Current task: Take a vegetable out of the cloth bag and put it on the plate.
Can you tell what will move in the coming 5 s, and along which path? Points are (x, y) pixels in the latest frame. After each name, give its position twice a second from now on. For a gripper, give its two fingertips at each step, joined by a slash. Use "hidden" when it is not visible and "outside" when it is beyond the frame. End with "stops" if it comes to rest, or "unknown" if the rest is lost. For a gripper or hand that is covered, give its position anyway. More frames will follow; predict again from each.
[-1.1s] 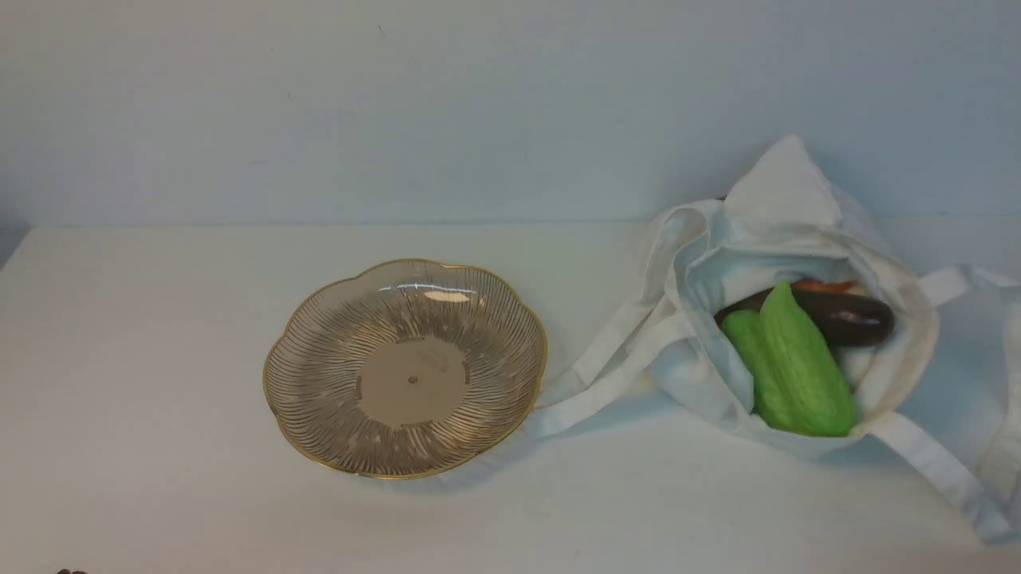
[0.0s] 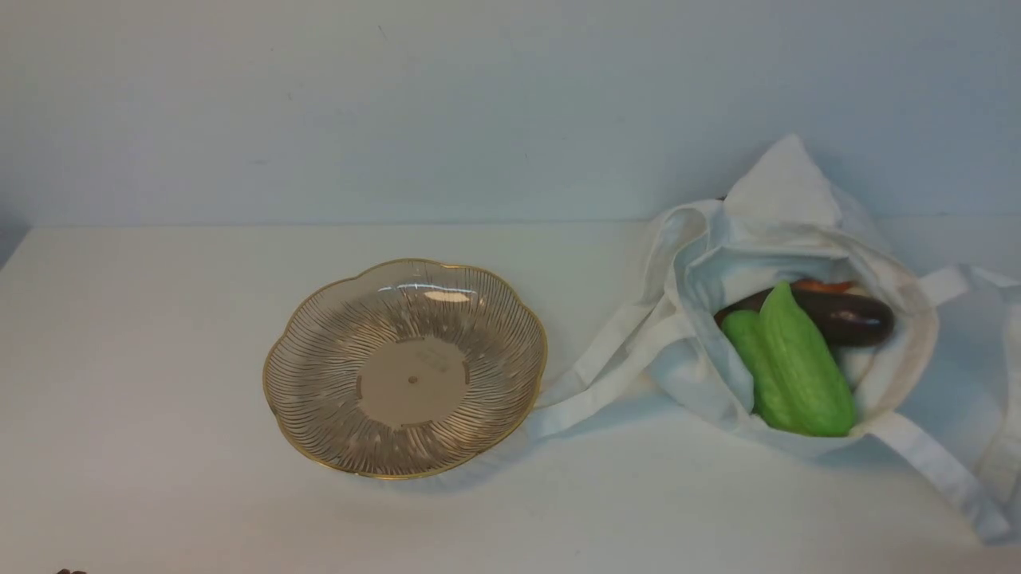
green gourd with pointed tip: (806, 364) (806, 364) (806, 364) (806, 364) (808, 353) (819, 315) (678, 206) (434, 316) (367, 383) (363, 394) (364, 395)
robot's right gripper: outside outside outside (930, 298)/(931, 298) (799, 356)/(835, 347) (787, 369)/(835, 358) (676, 210)/(720, 203) (415, 328)/(454, 316) (441, 271)/(500, 249) (768, 70)/(768, 70) outside

